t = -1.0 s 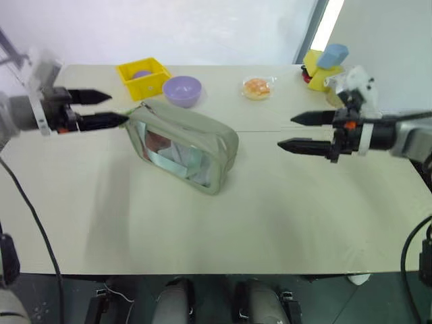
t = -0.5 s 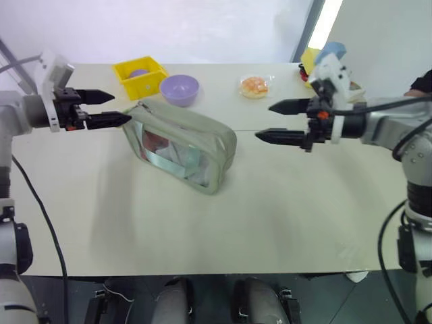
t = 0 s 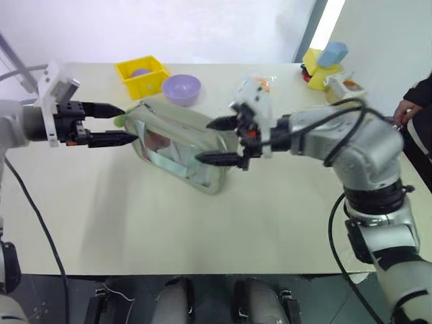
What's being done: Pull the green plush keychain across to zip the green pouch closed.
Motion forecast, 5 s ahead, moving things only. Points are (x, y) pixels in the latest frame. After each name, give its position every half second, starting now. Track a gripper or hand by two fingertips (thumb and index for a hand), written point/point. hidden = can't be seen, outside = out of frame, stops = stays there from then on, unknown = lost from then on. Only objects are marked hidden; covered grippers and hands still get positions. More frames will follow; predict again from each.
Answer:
green zipper pouch: (182, 146) (184, 146) (204, 145) (202, 145) (201, 145) (201, 146) (200, 146) (197, 146) stops
green plush keychain: (122, 120) (126, 124) (142, 136) (138, 138) (138, 139) (138, 139) (141, 138) (159, 130) (176, 123) (183, 120) (183, 121)
left gripper: (126, 112)/(138, 138) (124, 109)/(140, 134) (124, 111)/(140, 134) (117, 110)/(134, 131) (123, 123)/(135, 137) (129, 136)/(135, 143) (132, 141)/(136, 145) (133, 132)/(141, 147) (133, 124)/(146, 149) (140, 131)/(152, 153) (147, 138)/(153, 149)
right gripper: (205, 126)/(194, 157) (221, 144)/(217, 153) (246, 128)/(242, 138) (234, 108)/(230, 129) (231, 119)/(227, 135) (229, 130)/(224, 142) (227, 137)/(222, 146) (224, 137)/(219, 146) (221, 138)/(216, 146) (216, 130)/(211, 142) (208, 112)/(203, 132)
human hand: (402, 124)/(398, 127) (408, 128)/(403, 130) (398, 120)/(394, 121) outside outside outside (430, 143)/(426, 146) (427, 142)/(423, 144) (425, 140)/(420, 142) (422, 143)/(418, 146) (405, 131)/(400, 134)

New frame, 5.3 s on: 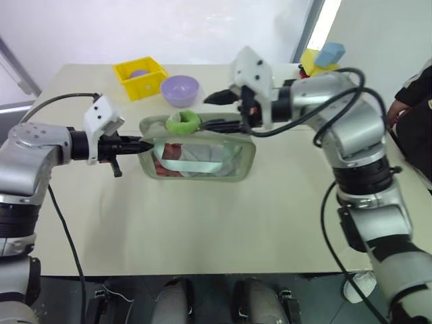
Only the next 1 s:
green plush keychain: (183, 122) (185, 123) (232, 105)
right gripper: (203, 101)/(198, 126) (182, 120)/(178, 134) (231, 104)/(228, 110)
human hand: (394, 123)/(389, 126) (412, 133)/(407, 136) outside

